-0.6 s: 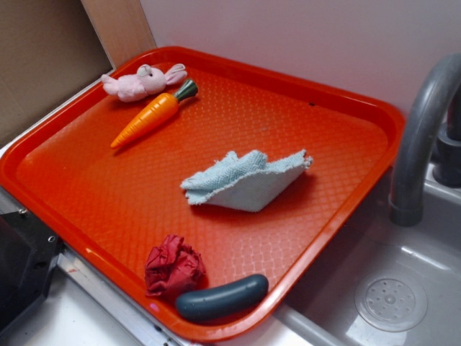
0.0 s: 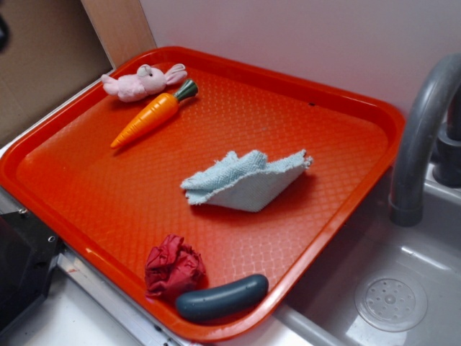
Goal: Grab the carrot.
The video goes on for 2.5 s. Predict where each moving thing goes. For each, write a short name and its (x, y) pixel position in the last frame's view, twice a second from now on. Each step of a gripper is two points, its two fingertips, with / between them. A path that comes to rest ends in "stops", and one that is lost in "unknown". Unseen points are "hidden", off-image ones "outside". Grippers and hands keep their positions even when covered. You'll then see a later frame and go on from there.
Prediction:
robot's right gripper: outside (52, 35)/(87, 46) (117, 60)/(155, 74) (136, 75)/(173, 93) (138, 82)/(177, 102) (140, 96)/(177, 117)

